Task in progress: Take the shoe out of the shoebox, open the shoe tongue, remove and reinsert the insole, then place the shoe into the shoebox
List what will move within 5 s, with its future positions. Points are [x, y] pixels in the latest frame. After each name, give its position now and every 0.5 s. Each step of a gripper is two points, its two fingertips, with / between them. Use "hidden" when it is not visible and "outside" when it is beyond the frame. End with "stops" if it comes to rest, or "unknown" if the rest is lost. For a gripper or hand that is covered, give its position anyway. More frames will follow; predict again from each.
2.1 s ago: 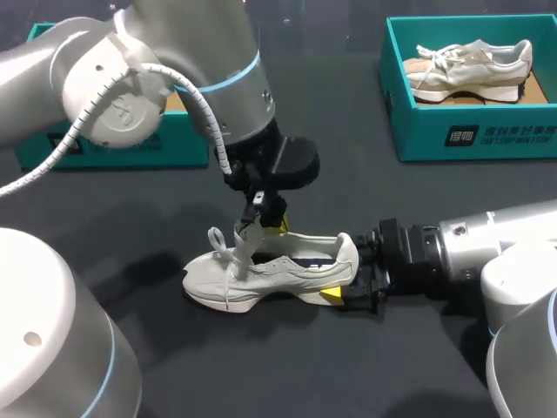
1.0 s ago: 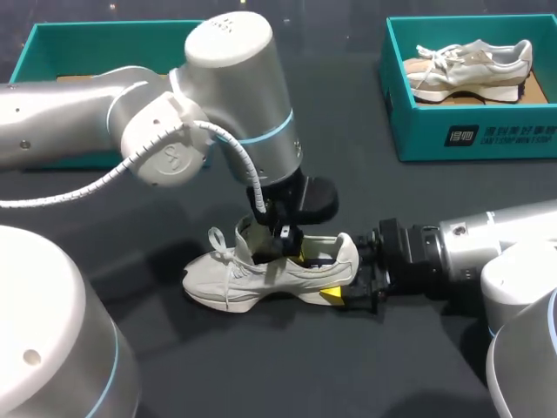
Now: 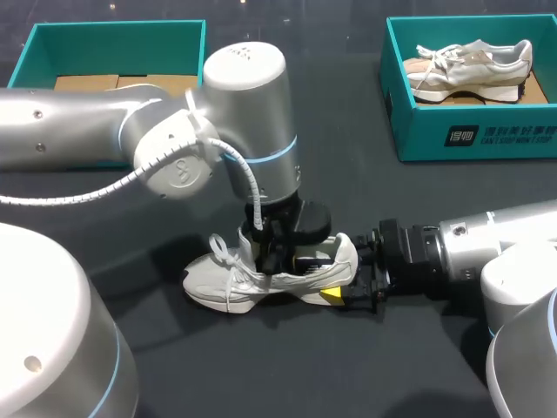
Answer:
black and blue insole: [273, 271] [273, 271] [273, 270] [273, 268] [276, 262] [280, 256] [286, 255] [293, 254] [300, 246] [308, 234] [325, 216]
robot's left gripper: [288, 273]/[285, 288] [291, 272]/[287, 290] [290, 271]/[289, 275] [288, 273]/[288, 275] [277, 258]/[277, 259] [294, 248]/[294, 249] [311, 233]/[310, 250] [317, 232]/[317, 262] [325, 237]/[326, 245] [340, 224]/[340, 227] [363, 210]/[362, 212]

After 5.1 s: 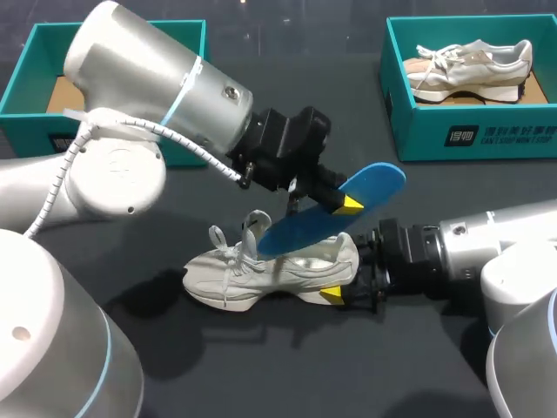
black and blue insole: [329, 212] [325, 207] [338, 160] [324, 148] [293, 142] [274, 166] [265, 194] [261, 213] [254, 223] stops
robot's left gripper: [360, 207]/[360, 210] [354, 205]/[354, 207] [372, 135]/[373, 137] [344, 129]/[344, 132] [313, 114]/[313, 116] [287, 142]/[287, 144] [282, 163]/[282, 165] [275, 188]/[275, 190] [263, 197]/[263, 199] stops
robot's right gripper: [322, 293]/[321, 258] [322, 293]/[321, 258] [322, 293]/[321, 258] [322, 293]/[321, 258] [322, 293]/[321, 258] [322, 293]/[321, 258] [322, 293]/[321, 258] [322, 293]/[321, 258] [322, 293]/[321, 258] [325, 296]/[326, 259] [340, 293]/[343, 260]

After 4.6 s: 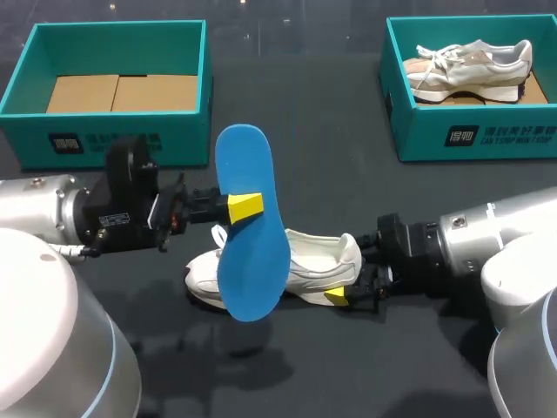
white sneaker: [273, 269] [275, 269] [275, 269] [275, 269] [275, 269] [275, 269] [275, 269] [275, 269] [275, 269] [274, 268] [283, 259]
robot's right gripper: [327, 296]/[328, 259] [342, 291]/[345, 258] [343, 275]/[351, 243] [340, 274]/[351, 241] [341, 274]/[352, 240] [338, 265]/[347, 226] [328, 253]/[334, 214] [315, 252]/[320, 213] [303, 259]/[308, 222] [297, 255]/[298, 245] [305, 245]/[306, 243]

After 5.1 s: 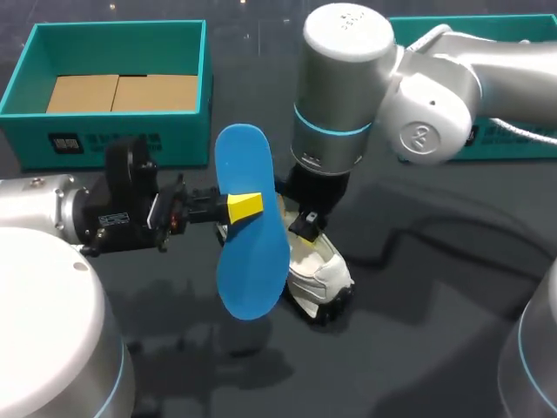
white sneaker: [285, 257] [296, 250] [299, 249] [303, 251] [306, 250] [309, 249] stops
black and blue insole: [252, 225] [252, 225] [252, 225] [252, 225] [252, 225] [252, 225] [252, 225] [252, 225] [251, 217] [259, 199] [266, 198]
robot's left gripper: [261, 198]/[261, 200] [261, 198]/[261, 200] [261, 198]/[261, 200] [261, 198]/[261, 200] [261, 198]/[261, 200] [261, 198]/[261, 200] [261, 198]/[261, 200] [261, 198]/[261, 200] [260, 198]/[260, 201] [270, 193]/[270, 197] [276, 199]/[275, 203]
robot's right gripper: [308, 245]/[309, 244] [317, 245]/[319, 243] [314, 255]/[316, 254] [317, 261]/[319, 261] [326, 257]/[328, 256] [318, 257]/[332, 257] [325, 241]/[361, 242] [338, 210]/[368, 223] [354, 202]/[375, 222] [358, 193]/[372, 218] [361, 177]/[371, 205]

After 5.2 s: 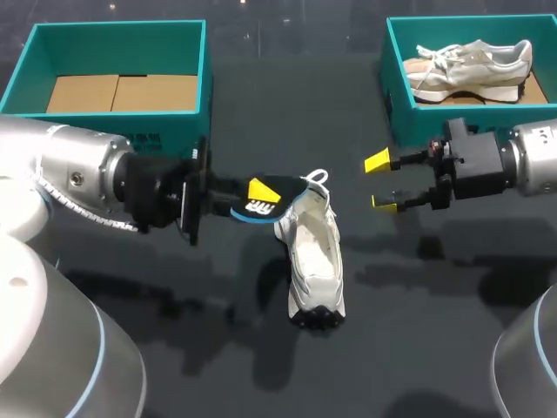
black and blue insole: [269, 198] [272, 195] [274, 189] [288, 178] [301, 168] [313, 160] [318, 163] [320, 160] [325, 165] [329, 172] [329, 173]
robot's left gripper: [278, 205]/[278, 209] [279, 206]/[279, 210] [278, 209]/[278, 211] [285, 190]/[285, 192] [303, 181]/[303, 183] [328, 182]/[328, 184] [334, 183]/[333, 185] [335, 185]/[334, 187] [327, 174]/[320, 193] [284, 153]/[272, 193] [274, 140]/[248, 181]
robot's right gripper: [365, 167]/[371, 199] [364, 163]/[370, 195] [362, 155]/[363, 189] [349, 139]/[349, 173] [345, 136]/[344, 168] [337, 133]/[336, 163] [325, 141]/[325, 154] [324, 147]/[324, 149] [327, 150]/[327, 152] [333, 158]/[333, 160] [333, 159]/[332, 161]

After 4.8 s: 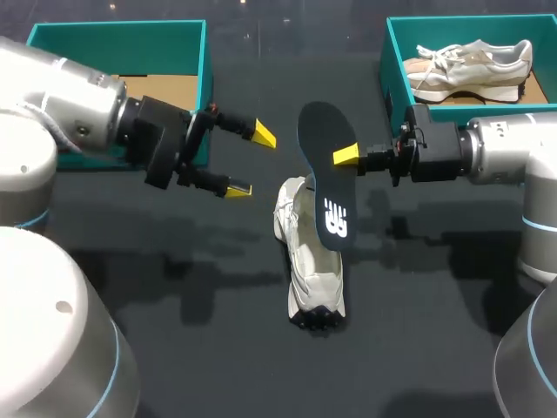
robot's left gripper: [274, 147]/[253, 189] [284, 101]/[253, 145] [311, 70]/[266, 107] [342, 56]/[287, 79] [384, 60]/[327, 70] [368, 70]/[313, 73] [334, 93]/[279, 105] [303, 91]/[251, 113] [296, 96]/[253, 128] [286, 102]/[256, 139] [271, 101]/[259, 139]

